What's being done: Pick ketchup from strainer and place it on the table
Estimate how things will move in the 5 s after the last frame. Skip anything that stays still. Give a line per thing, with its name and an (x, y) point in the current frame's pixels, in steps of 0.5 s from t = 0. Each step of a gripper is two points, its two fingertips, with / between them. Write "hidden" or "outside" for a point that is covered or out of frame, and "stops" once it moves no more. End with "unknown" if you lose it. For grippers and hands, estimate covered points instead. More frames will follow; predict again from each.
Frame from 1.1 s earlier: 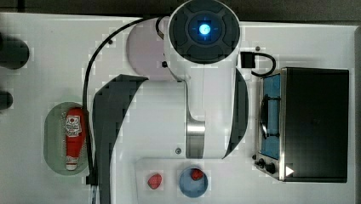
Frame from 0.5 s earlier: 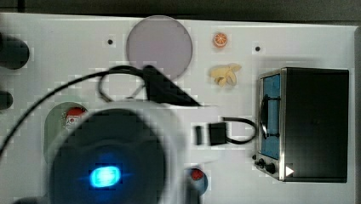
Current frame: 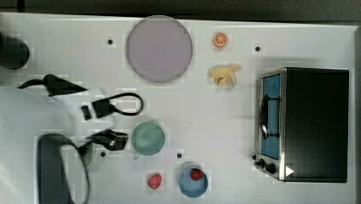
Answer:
red ketchup bottle: hidden hidden hidden (76, 134) (76, 131) (77, 128) (78, 126) (80, 126) hidden hidden hidden
gripper: (119, 136)/(84, 121) (76, 138)/(42, 132) (61, 140)/(29, 139) (76, 140)/(48, 140) (83, 144)/(57, 143) (90, 138)/(69, 137) (85, 134)/(68, 133) (74, 132)/(55, 130) (75, 116)/(52, 113) (149, 91)/(128, 86) (225, 96)/(206, 87)

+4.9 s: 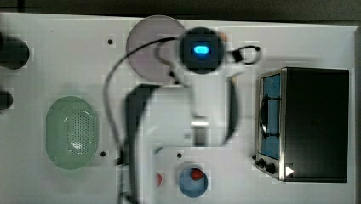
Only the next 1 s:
gripper: (211, 91)/(191, 83) (232, 117)/(214, 108) (208, 120)/(192, 114)

